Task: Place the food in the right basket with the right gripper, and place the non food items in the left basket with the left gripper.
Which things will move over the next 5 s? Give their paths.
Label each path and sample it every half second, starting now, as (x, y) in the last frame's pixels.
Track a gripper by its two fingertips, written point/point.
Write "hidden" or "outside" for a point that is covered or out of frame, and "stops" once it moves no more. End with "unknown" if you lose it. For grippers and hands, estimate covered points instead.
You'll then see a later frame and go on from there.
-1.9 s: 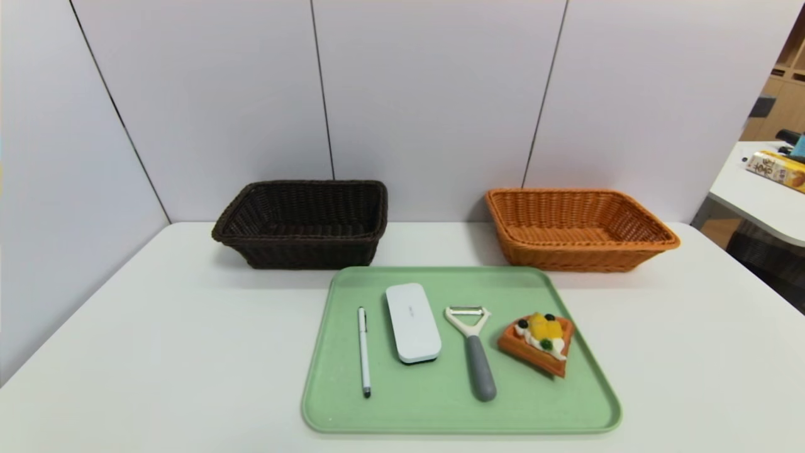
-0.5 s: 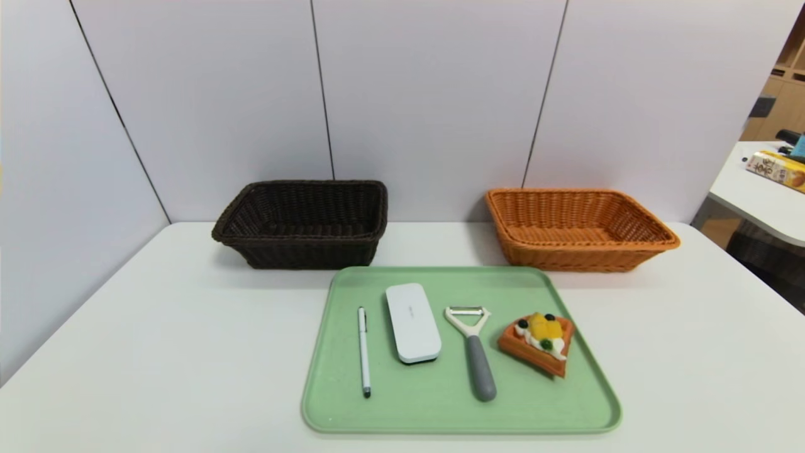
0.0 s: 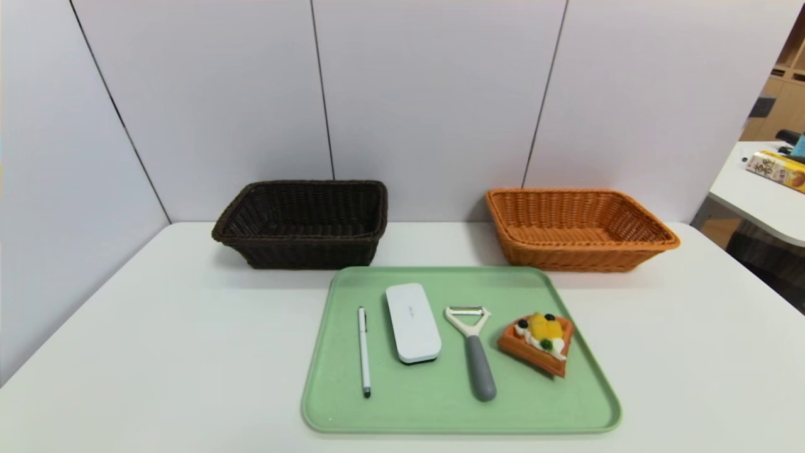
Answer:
robot's left gripper: outside outside outside outside/(87, 309) (75, 323)/(151, 339) (138, 328)/(210, 347) (149, 339)/(221, 363) (132, 347)/(206, 371) (134, 342)/(207, 365) stops
robot's right gripper: outside outside outside (801, 304)/outside (714, 322)/(774, 305) (638, 327)/(695, 307) (613, 319)/(679, 311) (598, 317)/(690, 339) (568, 323)/(665, 359) (548, 316)/(637, 348) (538, 311)/(620, 340)

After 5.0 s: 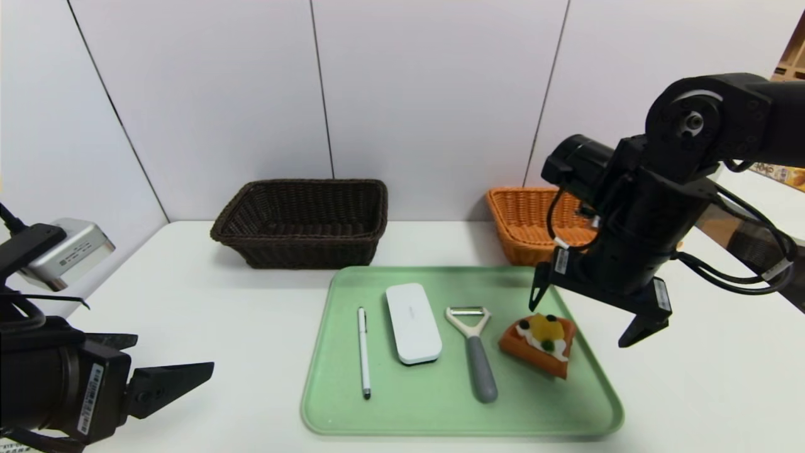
toy waffle with fruit topping: (538, 344) (538, 344) (538, 344) (538, 343) (536, 343) (534, 343) (533, 342) (534, 342) (540, 333) (533, 320) (530, 316)
robot's left gripper: (136, 341)/(210, 364) (131, 340)/(206, 363) (128, 340)/(202, 364) (127, 340)/(201, 363) (124, 344)/(198, 368) (121, 347)/(196, 372) (121, 348)/(196, 373) (119, 352)/(194, 377) stops
robot's right gripper: (538, 311)/(620, 340) (527, 311)/(602, 341) (525, 319)/(599, 351) (521, 323)/(595, 355) (507, 330)/(581, 360) (508, 330)/(583, 360) (512, 336)/(587, 364) (512, 339)/(588, 367) (521, 345)/(582, 368) (543, 355)/(545, 356) (543, 355)/(545, 356)

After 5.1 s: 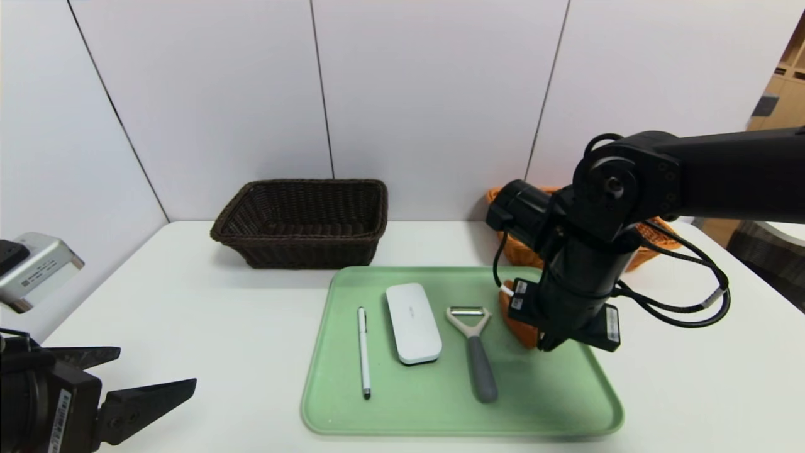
robot's left gripper: (119, 354)/(193, 380) (120, 358)/(193, 385) (120, 362)/(193, 390) (117, 365)/(190, 393) (114, 367)/(187, 395) (114, 368)/(188, 396) (113, 370)/(187, 398) (110, 375)/(184, 404) (109, 375)/(182, 405) stops
robot's right gripper: (544, 349)/(546, 350) (531, 343)/(570, 353) (522, 329)/(586, 341) (511, 306)/(577, 318) (507, 303)/(575, 315) (507, 307)/(574, 318) (498, 306)/(564, 318) (498, 306)/(562, 318) (501, 307)/(565, 318) (510, 309)/(558, 318) (519, 311)/(551, 317)

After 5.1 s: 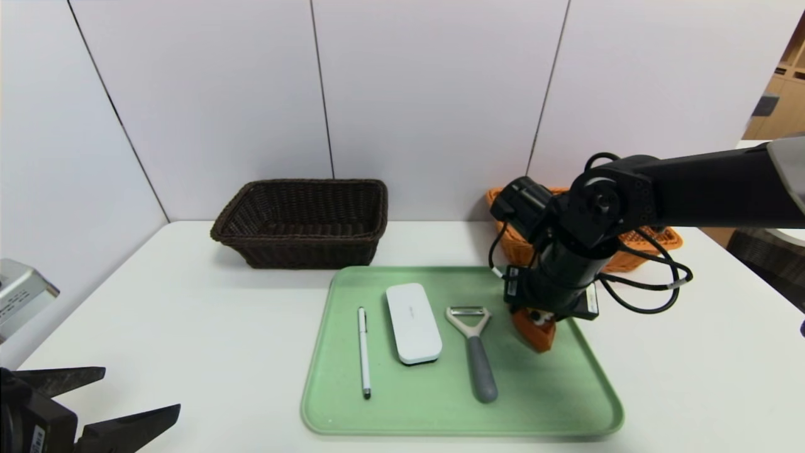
toy waffle with fruit topping: (535, 320) (535, 313) (538, 287) (557, 231) (576, 175) (588, 160) (593, 181) (593, 202) (589, 213) (586, 222) (576, 222)
robot's right gripper: (520, 312)/(551, 317) (520, 307)/(552, 313) (523, 282)/(556, 288) (535, 216)/(569, 221) (562, 171)/(595, 174) (577, 160)/(608, 161) (583, 179)/(612, 180) (585, 201)/(613, 202) (579, 215)/(606, 216) (571, 216)/(613, 218) (569, 209)/(621, 211)

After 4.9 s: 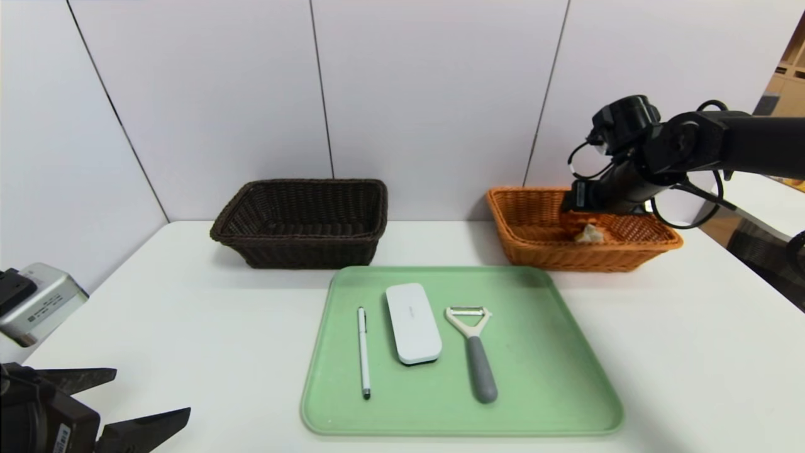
toy waffle with fruit topping: (580, 223) (553, 218) stops
robot's left gripper: (114, 376)/(187, 409) (114, 374)/(186, 409) (115, 376)/(187, 411) (113, 378)/(185, 413) (110, 380)/(182, 415) (109, 382)/(181, 418) (134, 369)/(202, 405) (200, 343)/(277, 358) (259, 341)/(339, 347) (278, 343)/(357, 346) (303, 340)/(379, 338)
robot's right gripper: (569, 210)/(619, 213) (573, 191)/(633, 193) (588, 208)/(659, 209) (627, 266)/(707, 264) (665, 322)/(750, 320) (667, 338)/(749, 335) (665, 340)/(747, 336) (665, 347)/(747, 343) (666, 350)/(748, 345) (666, 351)/(747, 345) (666, 356)/(747, 350)

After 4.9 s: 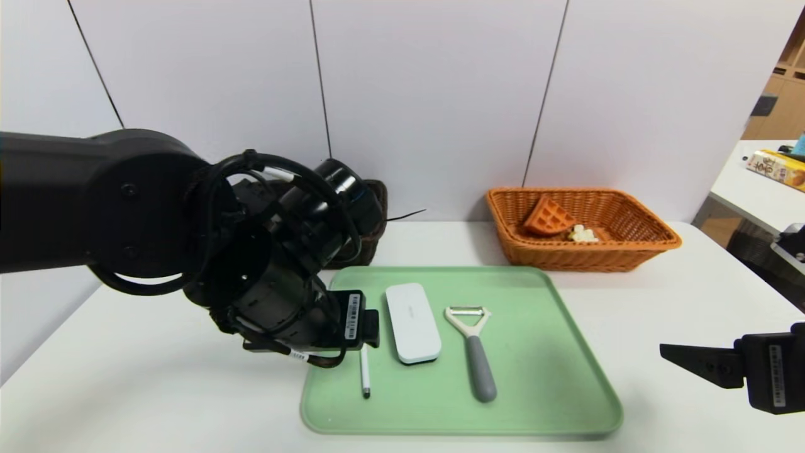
white pen: (364, 351) (364, 351) (364, 351) (364, 351) (364, 351) (364, 351) (362, 352) (357, 352) (346, 337) (318, 286) (297, 244)
robot's left gripper: (297, 341)/(374, 339) (316, 342)/(389, 342) (326, 346)/(396, 350) (329, 350)/(396, 355) (329, 353)/(396, 355) (337, 356)/(383, 357) (355, 360)/(358, 360) (356, 358)/(359, 358) (350, 345)/(353, 346) (317, 305)/(320, 308) (279, 232)/(280, 235)

